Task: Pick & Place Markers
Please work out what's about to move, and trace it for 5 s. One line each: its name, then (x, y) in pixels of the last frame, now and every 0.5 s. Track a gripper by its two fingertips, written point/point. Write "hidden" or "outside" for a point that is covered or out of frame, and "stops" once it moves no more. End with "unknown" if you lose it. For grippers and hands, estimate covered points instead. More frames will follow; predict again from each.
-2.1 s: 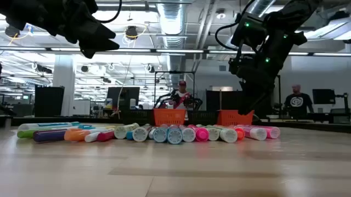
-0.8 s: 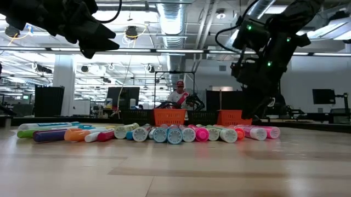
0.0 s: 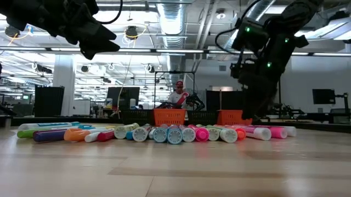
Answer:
robot's right gripper: (242, 119)/(246, 118) (255, 126)/(256, 124) (255, 127)/(257, 126) (253, 127)/(255, 126) (254, 128)/(256, 127) (252, 127)/(254, 126) (251, 126)/(253, 125) (253, 127)/(253, 126) (257, 132)/(256, 130) (258, 134)/(257, 133) (262, 139)/(262, 138)

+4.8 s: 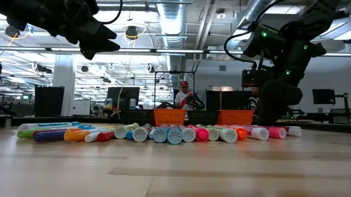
magenta Expo marker: (273, 130) (270, 128) (268, 125) (256, 114) (239, 102) (230, 92) (230, 92) hidden hidden hidden hidden
robot's left gripper: (119, 48)/(116, 38) (119, 47)/(116, 37) (119, 47)/(116, 37) (120, 45)/(116, 36) (122, 41)/(118, 32) stops
robot's right gripper: (262, 139)/(261, 138) (262, 139)/(262, 138) (257, 131)/(257, 130) (243, 118)/(244, 117) (229, 104)/(230, 103) (225, 93)/(226, 93) (225, 92)/(226, 92) (226, 94)/(228, 94) (225, 109)/(227, 109) (224, 110)/(227, 109) (217, 89)/(221, 89)

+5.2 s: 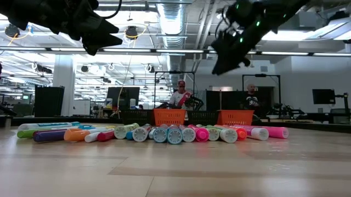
robot's right gripper: (212, 73)/(215, 74) (202, 64)/(205, 65) (201, 93)/(204, 94) (203, 99)/(205, 100) (208, 103)/(210, 103) (220, 110)/(221, 110) (226, 113)/(226, 112) (244, 119)/(243, 116) (236, 108)/(236, 107) (237, 107)/(239, 108) (231, 102)/(235, 105)

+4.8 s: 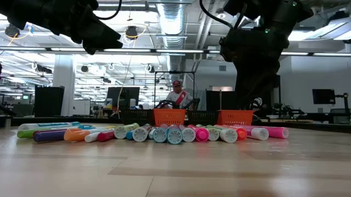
magenta Expo marker: (252, 132) (252, 132) (252, 132) (288, 131) (300, 130) (300, 130) (302, 130) (305, 130) (305, 130) (296, 124) (264, 105)
thick pink highlighter: (268, 132) (268, 132) (268, 132) (292, 129) (303, 127) (299, 127) stops
robot's right gripper: (235, 105)/(239, 109) (228, 99)/(233, 102) (233, 123)/(238, 124) (238, 140)/(242, 140) (245, 115)/(248, 114) (275, 109)/(275, 106) (292, 121)/(290, 120) (302, 136)/(299, 134) (302, 137)/(301, 136) (295, 130)/(294, 129) (261, 108)/(260, 109)

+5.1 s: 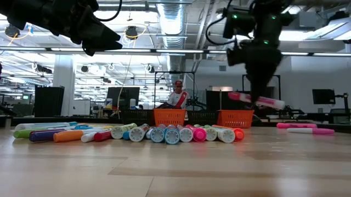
magenta Expo marker: (257, 100) (221, 77) (233, 86) (236, 93) (234, 95) (230, 103) (230, 106) (230, 106) (230, 106) hidden hidden
robot's right gripper: (251, 102)/(251, 103) (217, 79)/(218, 80) (229, 86)/(230, 87) (231, 94)/(233, 95) (229, 94)/(231, 94) (225, 108)/(227, 108) (226, 107)/(229, 108) (226, 107)/(228, 107) (226, 107)/(228, 107) (224, 107)/(229, 108) (224, 105)/(229, 105)

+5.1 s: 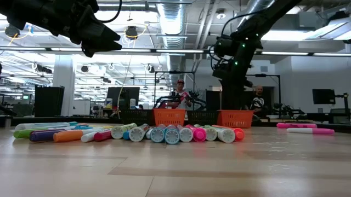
neon orange highlighter: (229, 133) (229, 133) (229, 133) (229, 133) (229, 133) (229, 133) (233, 133) (254, 134) (275, 134) (296, 135) (312, 135)
green Expo marker: (220, 134) (220, 134) (220, 134) (220, 134) (220, 134) (220, 134) (221, 134) (221, 134) (223, 134) (232, 134) (236, 133)
robot's right gripper: (223, 102)/(227, 103) (216, 95)/(220, 97) (204, 94)/(210, 98) (205, 104)/(212, 108) (211, 123)/(218, 126) (208, 122)/(216, 125) (211, 125)/(218, 127) (212, 126)/(219, 129) (210, 125)/(217, 128) (212, 136)/(219, 139) (215, 136)/(219, 137)

